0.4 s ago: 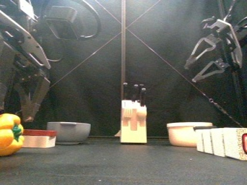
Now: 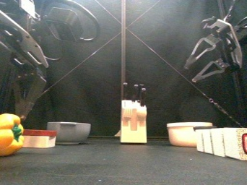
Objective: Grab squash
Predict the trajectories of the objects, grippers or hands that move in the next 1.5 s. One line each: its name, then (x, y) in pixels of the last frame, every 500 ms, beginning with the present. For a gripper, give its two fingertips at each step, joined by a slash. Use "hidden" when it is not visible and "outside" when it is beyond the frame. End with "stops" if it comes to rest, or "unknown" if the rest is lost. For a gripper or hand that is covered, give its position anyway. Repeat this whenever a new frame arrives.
left gripper: (19, 119)/(24, 119) (9, 124)/(16, 124) (0, 132)/(15, 130) (0, 134)/(13, 131)

